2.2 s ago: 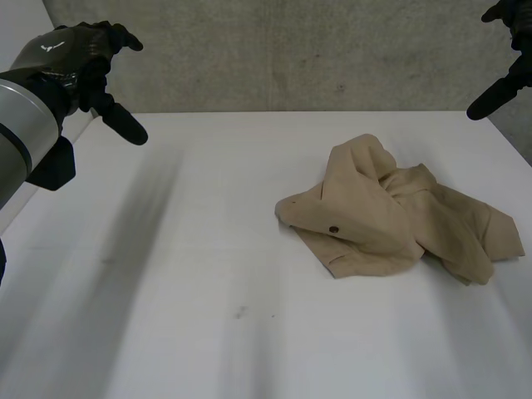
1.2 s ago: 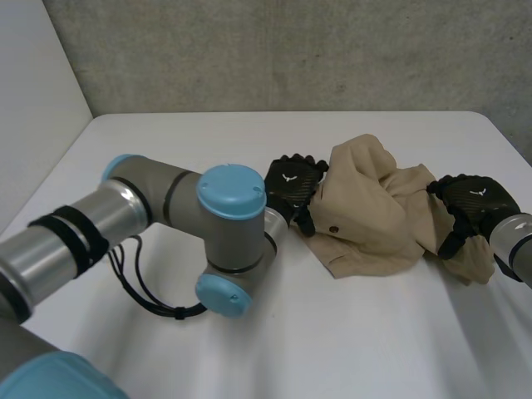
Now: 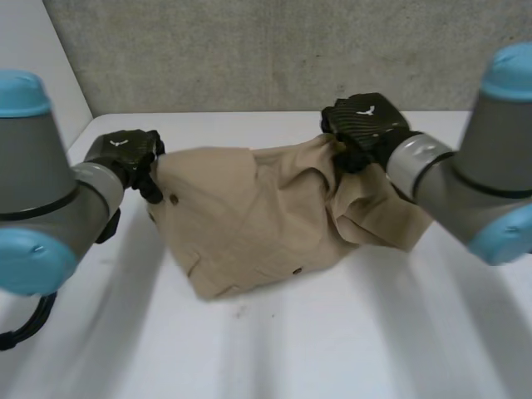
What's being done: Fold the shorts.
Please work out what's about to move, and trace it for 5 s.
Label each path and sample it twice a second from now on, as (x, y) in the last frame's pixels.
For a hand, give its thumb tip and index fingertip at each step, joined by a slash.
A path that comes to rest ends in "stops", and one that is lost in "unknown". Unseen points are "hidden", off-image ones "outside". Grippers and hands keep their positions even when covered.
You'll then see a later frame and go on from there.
khaki shorts: (278, 212) (270, 222) (264, 228) (270, 226) (273, 226) (269, 223) (264, 220) (250, 202) (229, 173) (275, 232) (274, 239)
left robot hand: (156, 198)/(160, 160) (167, 255)/(174, 208) (183, 295)/(191, 240) (212, 269)/(217, 225) (223, 248)/(226, 227) (196, 232)/(197, 211) (169, 217)/(168, 196) (206, 188)/(208, 165) (283, 151)/(295, 123) (287, 217)/(299, 151) (191, 223)/(199, 143)
right robot hand: (341, 162)/(327, 133) (356, 229)/(333, 173) (368, 285)/(337, 208) (367, 295)/(335, 220) (367, 299)/(335, 224) (367, 299)/(335, 225) (367, 300)/(334, 226) (379, 291)/(351, 217) (399, 276)/(378, 202) (413, 250)/(401, 197) (382, 244)/(372, 226)

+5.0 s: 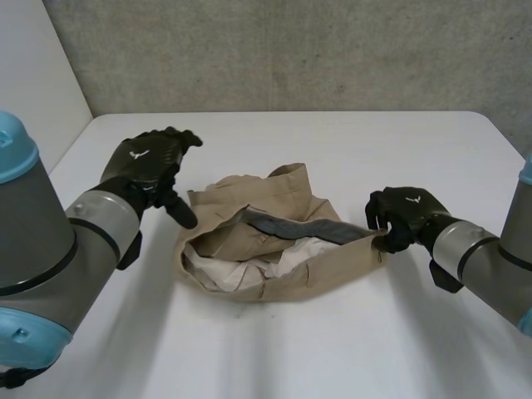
khaki shorts: (274, 239) (335, 218) (359, 210) (359, 210) (358, 211) (358, 208) (358, 204) (344, 198) (307, 190) (297, 208) (295, 233)
left robot hand: (191, 223)/(199, 143) (173, 239)/(177, 162) (183, 253)/(188, 181) (212, 267)/(220, 201) (241, 280)/(251, 221) (253, 277)/(262, 223) (260, 269)/(266, 222) (245, 247)/(253, 207) (196, 203)/(213, 171) (182, 224)/(194, 185) (176, 260)/(180, 212)
right robot hand: (382, 244)/(372, 226) (409, 162)/(400, 109) (422, 163)/(412, 100) (425, 219)/(415, 164) (429, 274)/(418, 228) (433, 272)/(424, 235) (438, 256)/(431, 228) (436, 232)/(430, 211) (424, 194)/(418, 176) (402, 228)/(392, 189) (377, 279)/(362, 214)

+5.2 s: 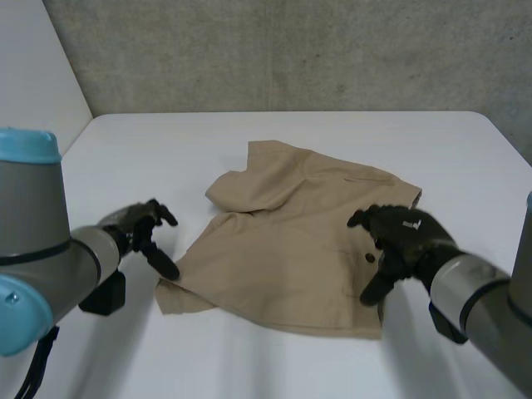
khaki shorts: (293, 244) (293, 244) (293, 244) (293, 242) (291, 240) (291, 239) (290, 236) (290, 233) (289, 228) (288, 219) (291, 227)
left robot hand: (174, 275)/(175, 223) (169, 280)/(169, 242) (165, 285)/(164, 262) (162, 279)/(165, 259) (162, 266)/(170, 241) (160, 259)/(170, 233) (159, 258)/(169, 232) (159, 257)/(169, 231) (168, 255)/(180, 228) (192, 252)/(208, 223) (190, 255)/(207, 224)
right robot hand: (367, 300)/(350, 224) (363, 318)/(346, 248) (360, 335)/(342, 271) (359, 335)/(340, 274) (358, 324)/(337, 262) (348, 325)/(332, 272) (343, 311)/(338, 283) (342, 298)/(333, 270) (349, 271)/(339, 246) (369, 222)/(360, 205) (364, 269)/(351, 241)

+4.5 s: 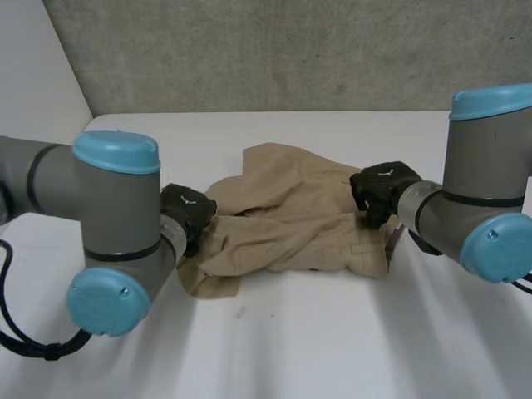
khaki shorts: (288, 219) (291, 227) (293, 235) (294, 238) (287, 224) (288, 213) (291, 106) (289, 131) (282, 255) (291, 256) (298, 222)
left robot hand: (192, 252)/(208, 223) (190, 255)/(207, 224) (188, 258)/(205, 225) (186, 259)/(203, 225) (181, 251)/(198, 221) (184, 230)/(200, 203) (167, 91)/(185, 77) (176, 159)/(193, 137) (183, 339)/(197, 313) (208, 264)/(221, 244) (241, 157)/(252, 120)
right robot hand: (369, 222)/(360, 205) (364, 269)/(351, 241) (359, 316)/(343, 277) (357, 339)/(338, 293) (366, 264)/(348, 230) (378, 205)/(360, 178) (400, 88)/(387, 67) (393, 161)/(378, 136) (414, 326)/(373, 287) (427, 279)/(395, 245) (409, 205)/(395, 157)

